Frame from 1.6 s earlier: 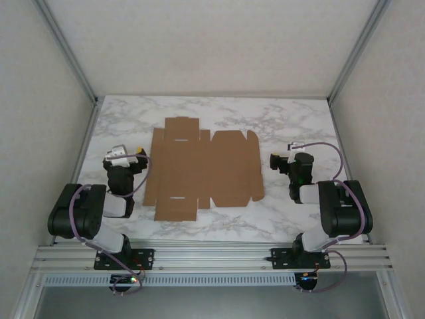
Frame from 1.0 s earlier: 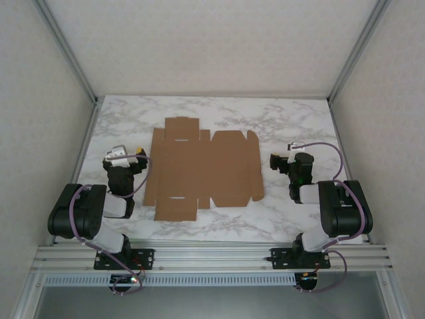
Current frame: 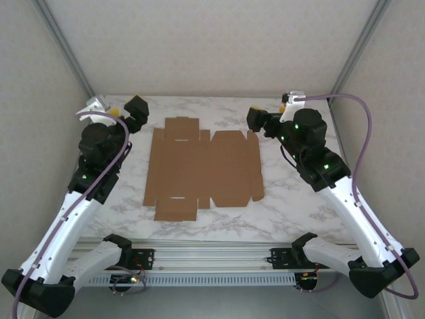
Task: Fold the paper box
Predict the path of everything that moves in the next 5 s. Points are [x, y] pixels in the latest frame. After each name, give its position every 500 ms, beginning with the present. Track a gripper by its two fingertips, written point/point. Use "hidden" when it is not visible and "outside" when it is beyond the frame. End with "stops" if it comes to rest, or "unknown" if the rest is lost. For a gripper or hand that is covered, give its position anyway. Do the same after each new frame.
brown cardboard box blank: [200, 169] [201, 166] [202, 164] [209, 160] [218, 160] [221, 166] [221, 166] [217, 166] [211, 166] [207, 166] [206, 167]
robot's left gripper: [117, 109]/[138, 96] [170, 171]/[182, 166] [183, 179]/[183, 179] [187, 164]/[188, 163] [200, 148]/[200, 148] [208, 146]/[209, 146] [214, 166]/[214, 166] [206, 173]/[206, 173] [195, 168]/[195, 168] [188, 169]/[188, 168] [187, 169]/[187, 169]
robot's right gripper: [252, 109]/[279, 109] [237, 152]/[242, 151] [238, 155]/[238, 155] [243, 162]/[243, 162] [231, 184]/[231, 184] [222, 173]/[222, 173] [262, 141]/[264, 142] [245, 147]/[245, 147] [240, 162]/[240, 162] [255, 124]/[261, 126] [264, 136]/[271, 141]

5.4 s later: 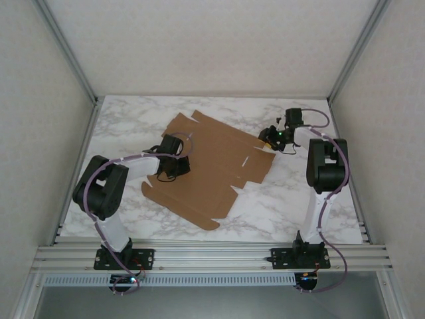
brown cardboard box blank: [206, 167] [205, 168] [196, 161] [194, 164] [188, 171] [183, 179] [182, 181] [185, 173] [187, 167] [189, 162] [194, 149]
robot's left gripper: [187, 169]/[187, 169] [183, 159]/[183, 159] [189, 125]/[198, 116] [198, 125]/[209, 112] [196, 127]/[207, 116] [198, 127]/[202, 123] [184, 167]/[188, 164] [186, 168]/[191, 165] [188, 160]/[193, 156] [186, 157]/[194, 152] [187, 117]/[197, 105]
robot's right gripper: [259, 139]/[264, 143] [258, 143]/[259, 144] [248, 128]/[249, 128] [242, 130]/[244, 129] [235, 134]/[236, 133] [237, 133]/[240, 131] [235, 141]/[243, 141] [225, 147]/[230, 150] [234, 148]/[235, 148] [238, 146]/[238, 146] [237, 128]/[237, 128]

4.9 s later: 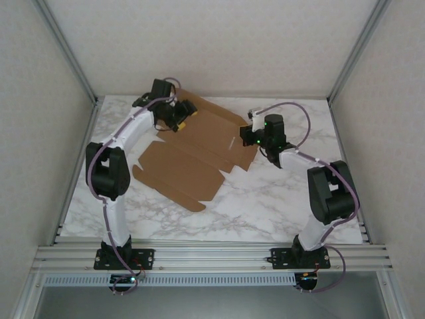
robot's left gripper: [185, 124]/[195, 113] [190, 116]/[199, 103] [195, 113]/[200, 105] [198, 106]/[198, 106] [198, 104]/[198, 104] [198, 104]/[198, 104] [197, 105]/[197, 105] [197, 106]/[197, 106] stops
robot's right gripper: [240, 128]/[240, 128] [237, 126]/[237, 125] [236, 127]/[236, 127] [236, 127]/[238, 126] [235, 124]/[248, 119] [233, 105]/[242, 113] [229, 112]/[237, 126] [228, 115]/[235, 129] [230, 114]/[236, 129] [220, 116]/[227, 131] [218, 116]/[221, 125]

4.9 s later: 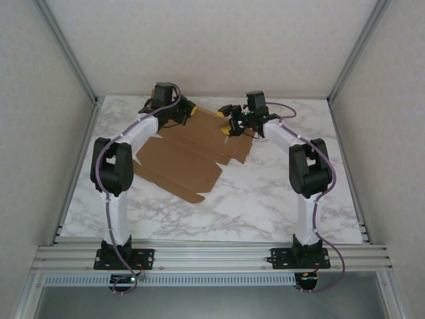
brown cardboard box blank: [190, 148] [193, 146] [192, 142] [186, 143] [182, 147] [180, 151] [178, 152] [177, 151] [178, 151] [181, 147] [183, 142]
robot's left gripper: [196, 108]/[196, 108] [194, 108]/[194, 108] [190, 104]/[190, 104] [182, 104]/[182, 104] [178, 108]/[178, 108] [177, 109]/[177, 109] [176, 111]/[177, 111] [176, 110]/[176, 110] [175, 110]/[175, 110] [177, 108]/[177, 108] [177, 99]/[177, 99]
robot's right gripper: [218, 115]/[222, 127] [218, 113]/[219, 118] [213, 103]/[219, 115] [229, 103]/[242, 112] [220, 150]/[232, 154] [213, 155]/[226, 159] [206, 150]/[217, 155] [197, 146]/[208, 151] [192, 149]/[204, 153] [199, 148]/[212, 150] [200, 150]/[206, 150]

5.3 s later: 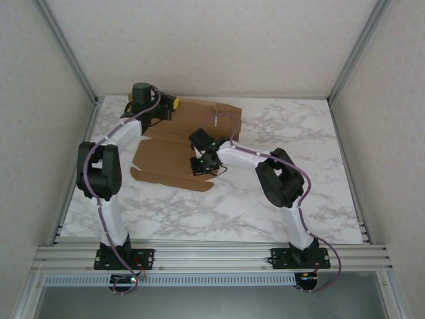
robot's left gripper: [177, 101]/[177, 101] [176, 105]/[176, 105] [177, 116]/[177, 116] [177, 122]/[177, 121] [176, 117]/[177, 117] [178, 116]/[178, 116] [178, 116]/[178, 116] [178, 116]/[178, 116] [177, 116]/[177, 116] [177, 111]/[177, 111] [177, 112]/[177, 111]
robot's right gripper: [198, 171]/[198, 171] [211, 164]/[211, 164] [214, 158]/[215, 158] [215, 154]/[215, 154] [233, 117]/[241, 118] [260, 114]/[265, 115] [240, 116]/[244, 115] [230, 126]/[233, 123] [222, 133]/[225, 130] [238, 102]/[241, 100] [235, 119]/[238, 116]

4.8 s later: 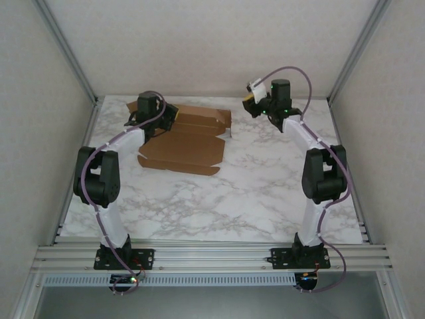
brown cardboard box blank: [181, 135] [181, 136] [180, 136] [180, 136] [179, 136] [175, 136] [171, 136] [170, 136] [171, 136] stops
robot's right gripper: [243, 101]/[246, 100] [230, 125]/[233, 121] [228, 124]/[231, 119] [231, 121]/[233, 115] [225, 121]/[226, 116] [221, 125]/[222, 121] [213, 125]/[214, 122] [207, 125]/[209, 122] [208, 129]/[214, 123] stops

